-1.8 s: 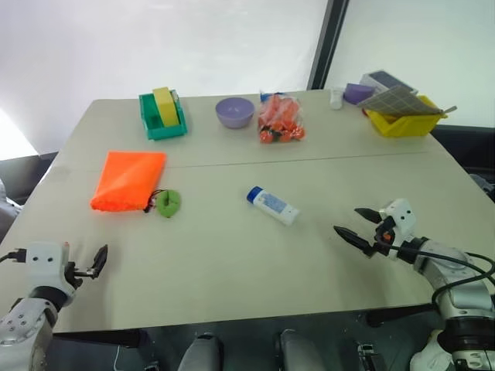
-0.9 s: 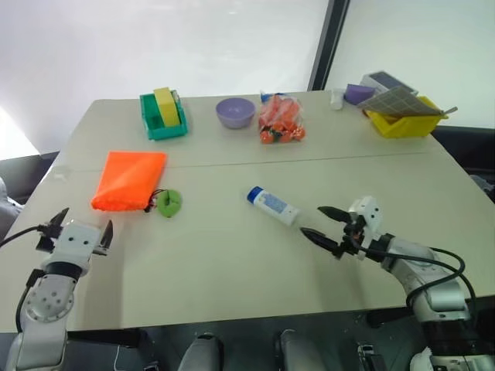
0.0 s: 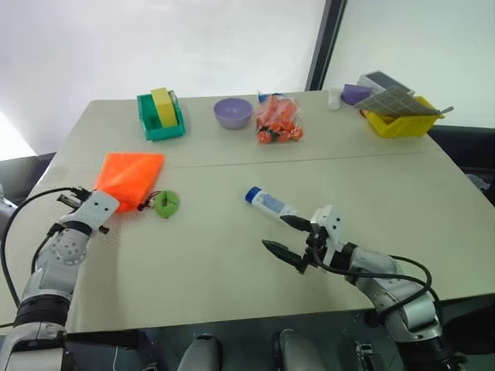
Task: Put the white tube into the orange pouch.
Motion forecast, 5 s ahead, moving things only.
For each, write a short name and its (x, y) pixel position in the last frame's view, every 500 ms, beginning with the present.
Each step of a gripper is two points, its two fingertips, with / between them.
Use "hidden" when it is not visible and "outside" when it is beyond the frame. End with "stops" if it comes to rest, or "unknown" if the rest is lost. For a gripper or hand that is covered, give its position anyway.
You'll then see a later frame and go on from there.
white tube with blue cap: (272, 206) (272, 206) (272, 206) (266, 206) (210, 228) (183, 234) hidden hidden hidden (159, 244) (154, 245)
orange drawstring pouch: (127, 182) (129, 180) (131, 193) (130, 204) (133, 202) (139, 209) (145, 219) (151, 230) (151, 237) (151, 245) (146, 249)
green fuzzy pull ring: (167, 203) (167, 203) (172, 204) (172, 205) (172, 205) (175, 206) (178, 207) (181, 209) (180, 211) stops
left gripper: (98, 191)/(116, 205) (121, 203)/(126, 207) (145, 211)/(149, 213) (125, 236)/(128, 237) (141, 218)/(144, 220) (157, 217)/(161, 220) (171, 230)/(175, 233) (186, 243)/(189, 247) (180, 245)/(183, 248) (172, 247)/(176, 249) (162, 246)/(165, 249)
right gripper: (261, 240)/(279, 217) (278, 223)/(299, 203) (272, 221)/(292, 204) (272, 221)/(287, 209) (224, 243)/(235, 225) (195, 247)/(205, 229) (185, 245)/(191, 229) (175, 243)/(178, 229) (181, 251)/(184, 227) (186, 260)/(191, 225) (185, 258)/(189, 233)

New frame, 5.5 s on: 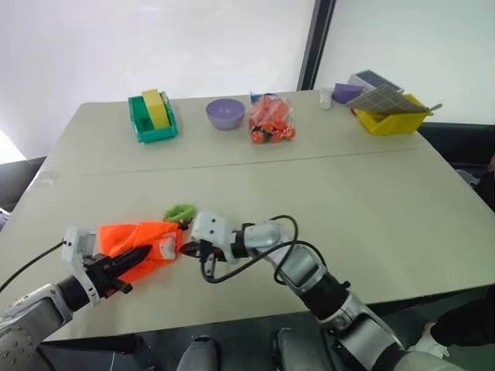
white tube with blue cap: (147, 245) (144, 244) hidden (125, 250) (135, 246) (139, 243) hidden hidden hidden hidden hidden
orange drawstring pouch: (139, 248) (138, 248) (138, 246) (131, 249) (133, 248) (138, 246) (134, 247) (134, 249) (142, 253) (153, 257) (164, 260)
left gripper: (148, 245)/(152, 247) (150, 248)/(153, 250) (154, 250)/(157, 252) (135, 264)/(138, 267) (124, 260)/(142, 271) (136, 249)/(154, 262) (128, 263)/(148, 274) (124, 264)/(154, 283) (137, 271)/(167, 285) (154, 280)/(181, 286) (170, 289)/(196, 288)
right gripper: (179, 250)/(181, 247) (172, 247)/(174, 244) (164, 246)/(165, 242) (180, 235)/(182, 232) (179, 222)/(192, 201) (189, 215)/(193, 205) (183, 212)/(190, 202) (187, 210)/(192, 203) (194, 211)/(201, 203) (201, 213)/(212, 203) (209, 214)/(224, 203)

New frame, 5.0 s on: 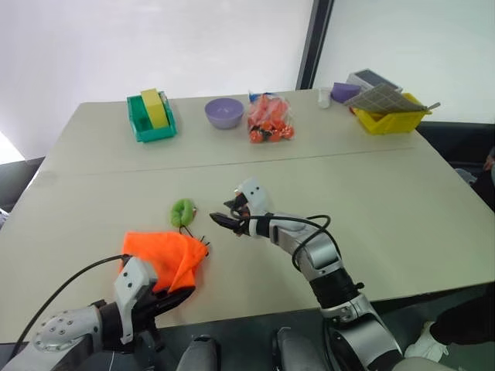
green fuzzy pull ring: (183, 213) (184, 212) (185, 211) (184, 212) (182, 212) (211, 215) (228, 222) (240, 221) (251, 196) (260, 174) (254, 171)
left gripper: (170, 289)/(196, 288) (158, 275)/(175, 287) (143, 247)/(162, 262) (125, 212)/(152, 225) (174, 205)/(185, 208) (213, 210)/(218, 212) (191, 214)/(202, 221) (170, 218)/(185, 230) (172, 211)/(187, 223) (177, 202)/(194, 217) (207, 200)/(220, 219)
right gripper: (209, 214)/(224, 203) (196, 213)/(208, 203) (192, 209)/(204, 198) (191, 208)/(210, 194) (216, 198)/(236, 186) (238, 189)/(259, 179) (239, 206)/(261, 193) (236, 220)/(256, 205) (251, 196)/(261, 188) (264, 175)/(266, 172) (258, 171)/(260, 168)

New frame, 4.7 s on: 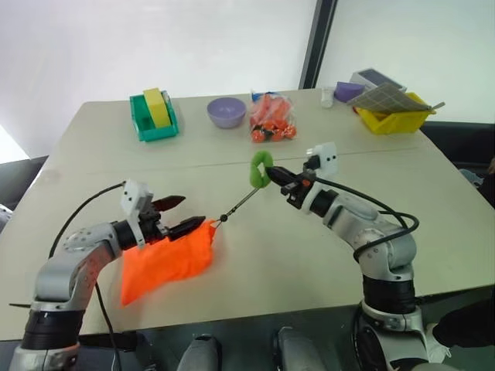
orange drawstring pouch: (166, 258) (163, 261) (162, 260) (162, 260) (163, 263) (166, 263) (170, 259) (173, 257) (171, 259) (170, 257) (172, 249)
green fuzzy pull ring: (261, 169) (252, 170) (249, 170) (249, 171) (252, 169) (253, 166) (259, 159) (262, 155) (253, 160) (245, 164) (245, 165)
left gripper: (186, 197)/(206, 217) (214, 205)/(224, 224) (225, 214)/(229, 230) (225, 220)/(227, 226) (224, 221)/(226, 230) (210, 209)/(225, 233) (211, 199)/(229, 223) (209, 199)/(231, 220) (211, 207)/(227, 221) (225, 208)/(230, 225) (234, 208)/(234, 230)
right gripper: (265, 170)/(267, 167) (255, 170)/(258, 167) (252, 169)/(255, 166) (253, 170)/(255, 167) (256, 168)/(258, 165) (257, 166)/(259, 163) (263, 160)/(265, 157) (266, 157)/(268, 154) (257, 160)/(259, 158) (249, 163)/(251, 161) (249, 164)/(251, 162)

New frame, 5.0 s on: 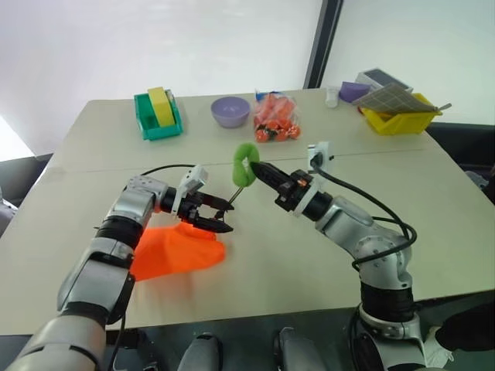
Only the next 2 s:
orange drawstring pouch: (172, 249) (171, 250) (170, 250) (162, 262) (159, 267)
green fuzzy pull ring: (245, 165) (246, 165) (248, 162) (282, 148) (271, 195)
left gripper: (234, 208)/(234, 230) (232, 212)/(231, 224) (230, 216)/(230, 223) (223, 237)/(222, 245) (217, 230)/(218, 250)
right gripper: (249, 164)/(251, 162) (250, 165)/(252, 162) (253, 161)/(255, 158) (285, 149)/(288, 146) (284, 158)/(285, 152)

